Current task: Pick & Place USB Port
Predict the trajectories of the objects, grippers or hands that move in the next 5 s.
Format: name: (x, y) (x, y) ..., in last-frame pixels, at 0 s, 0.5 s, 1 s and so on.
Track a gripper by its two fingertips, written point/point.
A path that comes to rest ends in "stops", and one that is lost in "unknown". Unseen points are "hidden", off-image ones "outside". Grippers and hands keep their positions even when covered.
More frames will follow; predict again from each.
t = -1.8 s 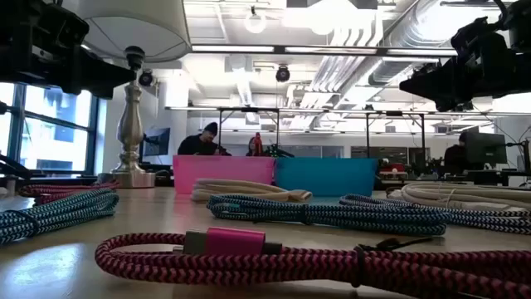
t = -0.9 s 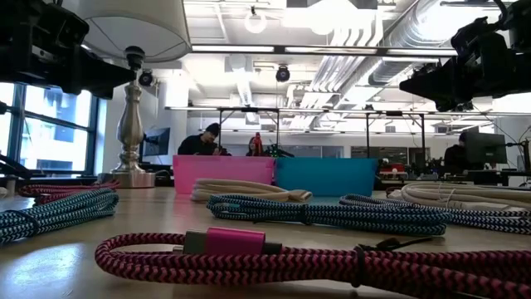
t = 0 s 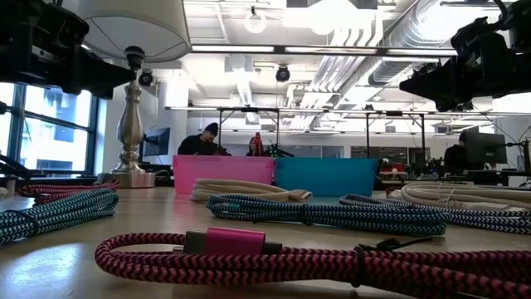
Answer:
robot's left gripper: (134, 79)/(134, 79) (134, 79)/(134, 79) (134, 79)/(134, 79) (134, 79)/(134, 79) (134, 80)/(134, 80) (134, 80)/(134, 80) (135, 76)/(135, 76) (138, 81)/(138, 81) (137, 74)/(137, 74) (141, 62)/(137, 61) (136, 10)/(129, 8)
robot's right gripper: (400, 87)/(400, 87) (400, 87)/(400, 87) (400, 87)/(400, 87) (400, 86)/(400, 86) (399, 70)/(399, 70) (387, 45)/(388, 51) (365, 41)/(366, 44) (364, 42)/(365, 45) (364, 42)/(365, 45) (367, 45)/(367, 49) (384, 63)/(383, 67)

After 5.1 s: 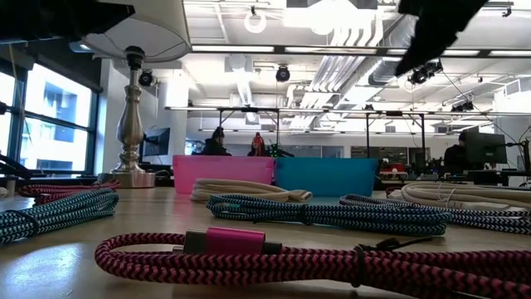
red braided USB cable: (417, 191) (417, 191) (417, 191) (417, 191) (417, 191) (417, 191) (417, 191) (417, 191) (417, 191) (410, 167) (400, 128)
robot's left gripper: (138, 11)/(132, 11) (147, 27)/(141, 28) (146, 24)/(139, 25) (146, 25)/(138, 26) (146, 28)/(138, 29) (146, 30)/(138, 32) (142, 27)/(131, 28) (143, 20)/(132, 18) (142, 24)/(132, 22) (142, 23)/(131, 21) (147, 31)/(138, 29)
robot's right gripper: (396, 74)/(396, 78) (408, 107)/(408, 110) (424, 149)/(424, 149) (410, 174)/(408, 171) (407, 178)/(408, 174) (406, 178)/(408, 175) (404, 178)/(408, 175) (408, 178)/(413, 175) (418, 205)/(420, 200) (425, 204)/(425, 203) (434, 169)/(434, 168)

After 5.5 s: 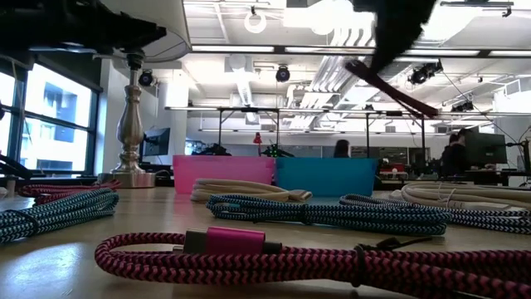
red braided USB cable: (390, 89) (341, 64) (292, 40) (273, 30) (270, 34) (267, 44) (247, 77) (223, 114) (221, 150) hidden hidden
robot's left gripper: (170, 33)/(161, 29) (190, 10)/(180, 1) (234, 14)/(223, 3) (270, 17)/(259, 5) (272, 7)/(269, 3) (272, 19)/(271, 18) (221, 69)/(221, 70) (215, 118)/(214, 119) (225, 121)/(221, 128) (229, 86)/(224, 91) outside
robot's right gripper: (365, 78)/(365, 79) (292, 9)/(291, 10) outside outside outside outside (283, 9)/(288, 1) (284, 14)/(291, 5) (285, 15)/(291, 8) (287, 32)/(289, 26) (296, 45)/(286, 50)

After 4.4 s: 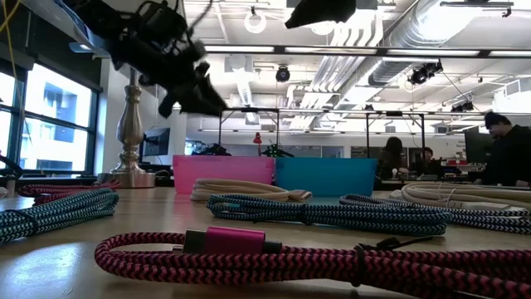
beige USB cable: (249, 192) (249, 192) (249, 192) (249, 192) (253, 192) (257, 191) (261, 161) (277, 91) (306, 102) hidden hidden
robot's left gripper: (227, 105)/(223, 112) outside outside outside outside outside (179, 7)/(163, 3) (179, 25)/(165, 21) (177, 28)/(163, 24) (174, 35)/(159, 31) (177, 46)/(164, 44)
robot's right gripper: (287, 25)/(291, 18) (298, 42)/(290, 46) (291, 130)/(278, 130) (283, 167)/(271, 166) (276, 182)/(264, 182) (273, 207)/(264, 203) (270, 169)/(269, 168) (283, 84)/(282, 83) (307, 102)/(307, 101) (317, 157)/(317, 156) (313, 138)/(313, 133)

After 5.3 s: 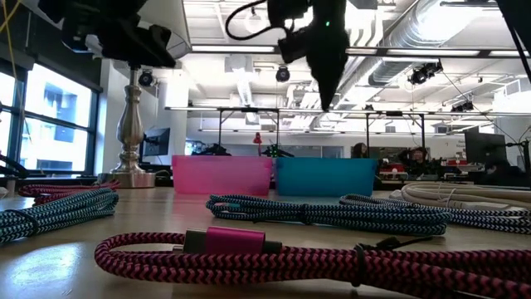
robot's left gripper: (176, 65)/(164, 64) (177, 73)/(163, 72) (173, 67)/(156, 65) (170, 78)/(150, 75) (179, 81)/(160, 80) stops
robot's right gripper: (329, 109)/(329, 111) (419, 86)/(416, 98) (522, 81)/(521, 82) outside outside outside outside outside outside outside outside

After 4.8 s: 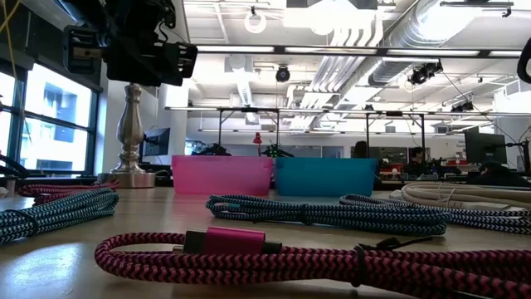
black-and-white braided USB cable: hidden hidden hidden hidden hidden (382, 46) (335, 41) (282, 32) (265, 39) (258, 41) (254, 44)
robot's left gripper: (180, 80)/(161, 79) (180, 80)/(161, 79) (180, 80)/(161, 79) (182, 79)/(163, 79) (204, 81)/(190, 82) (220, 20)/(203, 15) (255, 16)/(240, 12) (257, 2)/outside (259, 0)/outside (261, 1)/outside (258, 11)/(257, 10)
robot's right gripper: outside outside outside outside outside (382, 51)/(382, 51) (338, 46)/(338, 46) (283, 36)/(283, 36) (267, 49)/(267, 49) (262, 50)/(262, 50) (262, 50)/(261, 50)

